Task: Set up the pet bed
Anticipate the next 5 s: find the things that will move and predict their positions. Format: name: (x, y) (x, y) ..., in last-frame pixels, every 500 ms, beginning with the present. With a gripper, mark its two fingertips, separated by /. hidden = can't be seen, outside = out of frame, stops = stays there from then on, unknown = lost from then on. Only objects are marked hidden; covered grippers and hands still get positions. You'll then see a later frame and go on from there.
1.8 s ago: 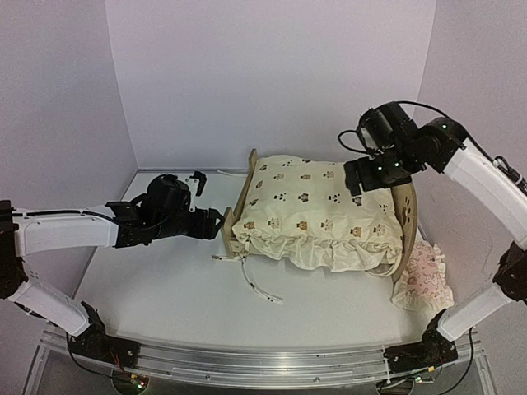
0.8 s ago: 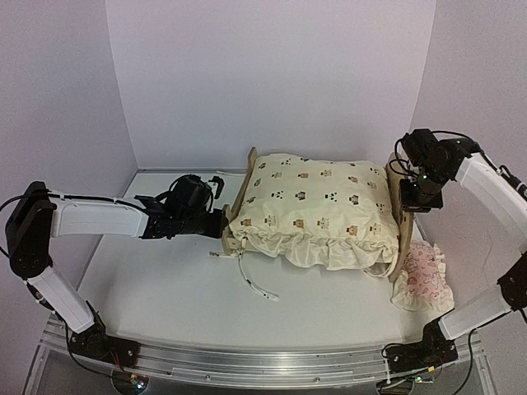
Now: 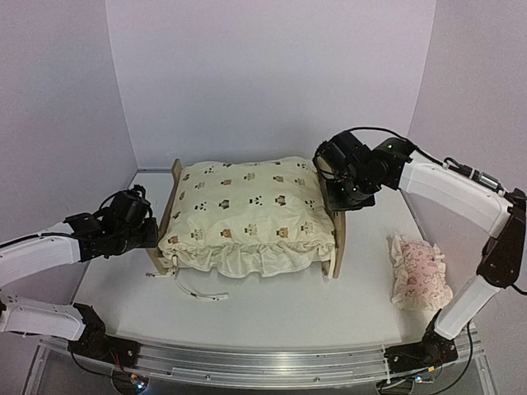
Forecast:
cream bear-print cushion with ties: (249, 216) (247, 223) (246, 227) (246, 227) (246, 227) (243, 224) (237, 221) (234, 220) stops
robot's left gripper: (142, 230)/(157, 229) (132, 172)/(167, 168) (273, 199)/(292, 225) (313, 220)/(322, 247) (321, 229)/(325, 246) (319, 229)/(319, 229) (305, 172)/(305, 172) (299, 175)/(299, 175) (294, 169)/(294, 169) stops
robot's right gripper: (337, 203)/(340, 203) (326, 217)/(353, 209) (374, 212)/(405, 208) (380, 229)/(410, 226) (380, 235)/(409, 231) (370, 239)/(395, 236) (326, 234)/(336, 231) (307, 236)/(314, 233) (303, 251)/(310, 246) (298, 252)/(304, 248) (296, 247)/(297, 247)

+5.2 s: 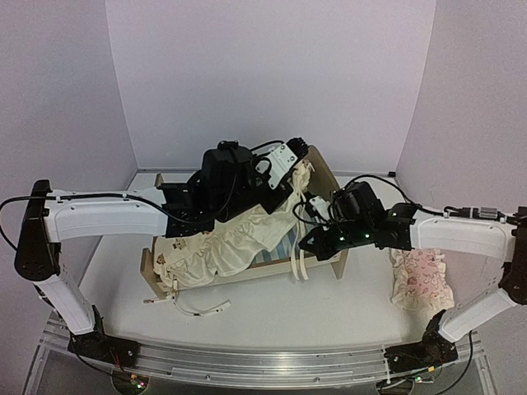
wooden pet bed frame: (249, 227) (249, 227) (249, 227) (250, 227) (251, 227) (251, 227) (251, 228) (250, 229) (246, 227) (240, 226) (239, 225)
cream bear-print cushion with ties: (232, 219) (231, 220) (231, 220) (235, 223) (240, 227) (242, 228) (245, 230) (248, 232) (244, 231) (236, 228) (236, 226)
robot's left gripper: (292, 171)/(292, 171) (286, 173)/(286, 173) (286, 175)/(286, 175) (292, 183)/(292, 183) (309, 192)/(309, 192) (313, 205)/(313, 205) (315, 210)/(317, 212) (309, 203)/(327, 224) (309, 203)/(336, 231) (306, 242)/(329, 260) (301, 276)/(323, 296)
robot's right gripper: (301, 244)/(302, 244) (321, 210)/(321, 210) (325, 217)/(325, 217) (322, 228)/(335, 221) (336, 233)/(349, 227) (345, 239)/(361, 232) (344, 229)/(347, 228) (346, 229)/(350, 228) (342, 227)/(345, 226) (334, 225)/(338, 224) (332, 225)/(336, 224)

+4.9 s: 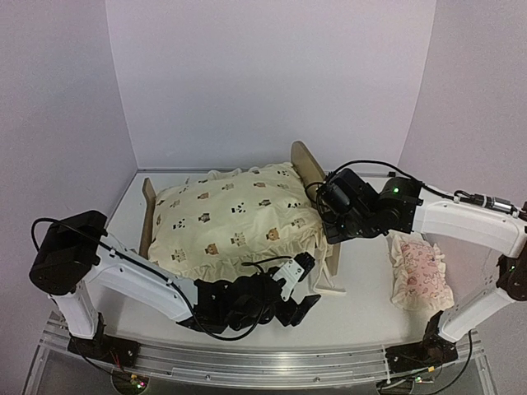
robot's left gripper: (297, 278)/(318, 298) (305, 282)/(329, 301) (307, 271)/(331, 288) (315, 265)/(335, 275) (318, 264)/(331, 269) (323, 268)/(323, 268) (317, 285)/(317, 285) (322, 297)/(322, 297) (320, 310)/(320, 310) (320, 314)/(320, 314) (321, 314)/(321, 314)
robot's right gripper: (332, 224)/(336, 223) (332, 225)/(336, 224) (331, 221)/(335, 220) (329, 216)/(333, 215) (328, 215)/(332, 214) (328, 215)/(332, 214) (327, 219)/(331, 218) (324, 230)/(328, 229) (328, 234)/(344, 231) (343, 264)/(358, 263) (322, 286)/(335, 289)

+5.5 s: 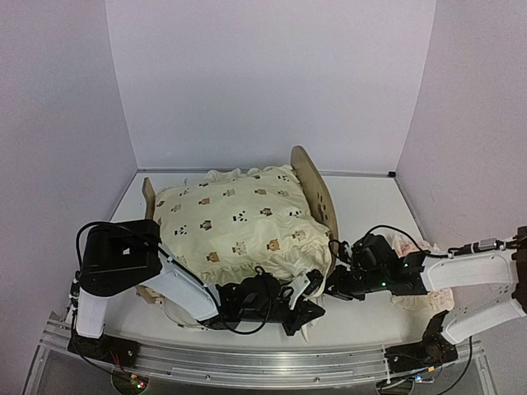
wooden pet bed frame: (239, 228) (239, 228) (238, 227) (236, 220) (233, 212) (232, 210) (231, 211) (231, 211) (231, 211) stops
cream bear-print cushion with ties: (237, 230) (237, 229) (235, 225) (233, 217) (231, 210) (230, 210) (230, 211) (229, 211) (228, 212) stops
robot's left gripper: (323, 313)/(323, 313) (309, 304)/(319, 315) (286, 278)/(293, 285) (277, 267)/(283, 273) (266, 256)/(273, 263) (267, 282)/(278, 294) (272, 296)/(279, 304) (275, 300)/(282, 307) (259, 294)/(268, 302) (253, 294)/(261, 302) (251, 295)/(259, 302)
robot's right gripper: (320, 289)/(322, 289) (321, 290)/(321, 290) (331, 295)/(331, 295) (330, 301)/(330, 301) (317, 299)/(317, 299) (314, 306)/(317, 306) (314, 307)/(314, 307) (303, 310)/(303, 310) (277, 305)/(277, 305) (270, 307)/(270, 307) (258, 309)/(258, 309)

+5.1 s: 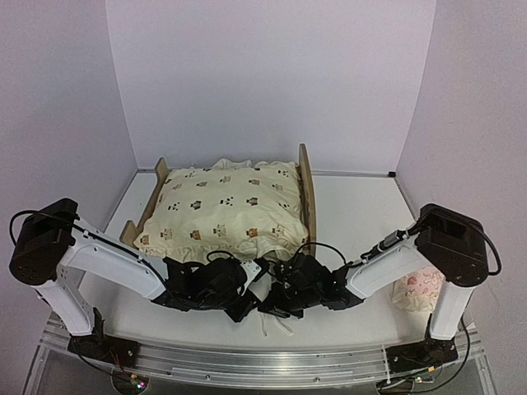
robot's left gripper: (251, 296)/(259, 303) (254, 300)/(261, 307) (263, 296)/(270, 303) (261, 296)/(269, 304) (262, 295)/(270, 302) (265, 292)/(274, 300) (285, 279)/(298, 292) (292, 265)/(303, 273) (302, 263)/(303, 264) (296, 267)/(296, 267) (296, 265)/(296, 265)
robot's right gripper: (260, 309)/(260, 309) (294, 311)/(294, 311) (288, 305)/(299, 306) (304, 317)/(317, 316) (306, 328)/(314, 326) (314, 325)/(314, 325) (323, 304)/(323, 304) (327, 295)/(327, 295) (329, 295)/(329, 295) (322, 288)/(322, 288) (308, 279)/(308, 279)

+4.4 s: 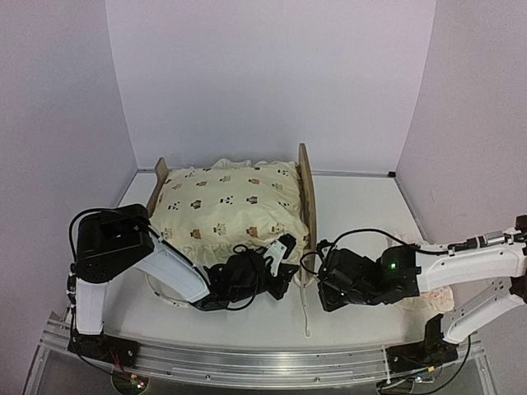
robot's left gripper: (297, 267)/(297, 267) (296, 265)/(296, 265) (296, 268)/(296, 268) (294, 270)/(294, 270) (285, 267)/(291, 271) (276, 260)/(290, 273) (278, 259)/(295, 279) (269, 251)/(286, 270) (284, 253)/(300, 272) (295, 255)/(306, 267) (298, 257)/(304, 262)
robot's right gripper: (324, 289)/(324, 289) (310, 281)/(310, 281) (306, 276)/(306, 276) (299, 274)/(299, 274) (293, 270)/(293, 270) (303, 267)/(303, 267) (308, 267)/(308, 267) (312, 268)/(312, 268) (316, 288)/(316, 288) (319, 301)/(319, 301) (321, 302)/(321, 302)

